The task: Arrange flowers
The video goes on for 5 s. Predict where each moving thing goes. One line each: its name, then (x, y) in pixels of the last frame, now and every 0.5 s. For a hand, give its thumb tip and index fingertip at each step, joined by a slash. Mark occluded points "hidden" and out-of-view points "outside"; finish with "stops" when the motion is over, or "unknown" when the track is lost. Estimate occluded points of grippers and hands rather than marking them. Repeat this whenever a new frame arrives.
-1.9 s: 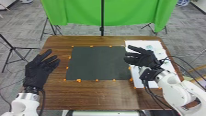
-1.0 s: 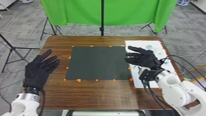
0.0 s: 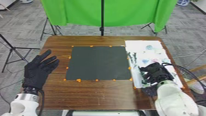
dense green leafy sprig: (143, 76) (143, 76) (143, 76) (143, 76) (143, 76) (143, 76) (131, 67) (120, 59) hidden hidden hidden
left black-gloved robot hand: (50, 51)/(56, 57) (51, 50)/(57, 56) (51, 49)/(57, 56) (49, 49)/(54, 55) (49, 49)/(54, 55) (47, 48)/(53, 55) (44, 46)/(50, 53) (41, 43)/(48, 51) (42, 33)/(49, 42) (48, 28)/(54, 37) (54, 25)/(60, 34)
right black-gloved robot hand: (140, 69)/(143, 76) (143, 66)/(152, 64) (143, 72)/(151, 70) (141, 78)/(145, 74) (140, 78)/(143, 75) (141, 77)/(144, 74) (129, 69)/(132, 66) (117, 61)/(120, 57) (95, 59)/(96, 56) (90, 63)/(91, 60) (90, 68)/(92, 64)

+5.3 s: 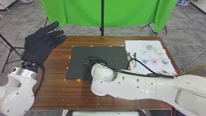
dense green leafy sprig: (89, 69) (86, 72) (82, 72) (82, 72) stops
left black-gloved robot hand: (58, 23)/(63, 32) (60, 23)/(65, 32) (61, 24)/(66, 33) (55, 28)/(61, 36) (49, 32)/(55, 40) (47, 33)/(53, 41) (46, 32)/(53, 40) (46, 30)/(52, 39) (47, 32)/(53, 40) (44, 37)/(51, 45) (41, 41)/(48, 49)
right black-gloved robot hand: (90, 71)/(92, 67) (89, 73)/(91, 68) (88, 73)/(91, 68) (89, 73)/(93, 68) (91, 73)/(95, 68) (87, 76)/(93, 70) (84, 77)/(89, 70) (83, 76)/(87, 70) (85, 69)/(90, 63) (104, 53)/(111, 52) (136, 50)/(144, 51)

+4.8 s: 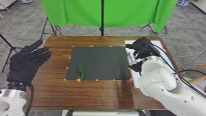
branching sprig with pale buds: hidden hidden (168, 76) (168, 76) (168, 76) (168, 76) (168, 76) (165, 75) (162, 71) (144, 63) (111, 60)
right black-gloved robot hand: (126, 46)/(134, 48) (150, 55)/(159, 55) (160, 72)/(170, 71) (164, 76)/(173, 74) (166, 80)/(174, 76) (167, 83)/(173, 78) (167, 81)/(171, 78) (167, 80)/(170, 76) (166, 74)/(170, 72) (150, 67)/(153, 64) (117, 62)/(119, 60)

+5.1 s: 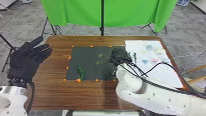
branching sprig with pale buds: (105, 60) (96, 68) (90, 69) (89, 72) (88, 72) (88, 72) (89, 72) (90, 71) (91, 69) (92, 69) (94, 68)
left black-gloved robot hand: (42, 38)/(48, 45) (44, 34)/(51, 42) (46, 34)/(52, 42) (47, 34)/(53, 42) (45, 33)/(52, 41) (45, 32)/(51, 40) (45, 32)/(52, 40) (46, 31)/(53, 39) (47, 32)/(53, 40) (41, 37)/(48, 45) (32, 45)/(39, 52)
right black-gloved robot hand: (110, 61)/(113, 59) (101, 67)/(103, 64) (96, 68)/(98, 65) (92, 68)/(95, 65) (84, 68)/(88, 65) (85, 72)/(87, 67) (86, 74)/(88, 68) (88, 71)/(90, 66) (86, 67)/(90, 64) (83, 63)/(89, 60) (89, 62)/(96, 60)

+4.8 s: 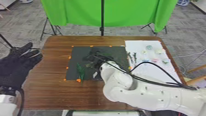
dark forked sprig: (133, 59) (133, 59) (133, 59) (133, 59) (133, 59) (133, 59) (133, 59) (133, 59) (133, 59) (132, 59) (129, 54)
left black-gloved robot hand: (32, 44)/(39, 51) (34, 46)/(41, 52) (35, 45)/(42, 52) (35, 45)/(42, 52) (36, 45)/(43, 52) (37, 45)/(43, 52) (37, 45)/(44, 52) (38, 44)/(44, 51) (39, 44)/(45, 51) (38, 44)/(44, 52) (37, 45)/(44, 52)
right black-gloved robot hand: (83, 59)/(91, 57) (97, 67)/(104, 65) (100, 72)/(106, 70) (96, 76)/(102, 72) (103, 72)/(108, 69) (117, 65)/(121, 63) (130, 58)/(135, 57) (131, 61)/(135, 58) (130, 61)/(134, 58) (130, 60)/(133, 58) (127, 55)/(130, 53)

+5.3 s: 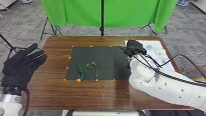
dark forked sprig: (127, 51) (117, 66) (110, 72) (109, 71) stops
left black-gloved robot hand: (36, 45)/(43, 52) (37, 45)/(44, 53) (39, 44)/(45, 52) (39, 44)/(46, 51) (40, 44)/(46, 51) (40, 44)/(46, 52) (39, 45)/(46, 52) (39, 44)/(46, 51) stops
right black-gloved robot hand: (125, 53)/(128, 50) (116, 67)/(118, 64) (109, 73)/(112, 70) (108, 71)/(111, 68) (107, 70)/(110, 67) (109, 67)/(114, 65) (114, 64)/(120, 62) (119, 70)/(125, 68) (112, 74)/(118, 71) (116, 69)/(123, 66) (128, 60)/(135, 58)

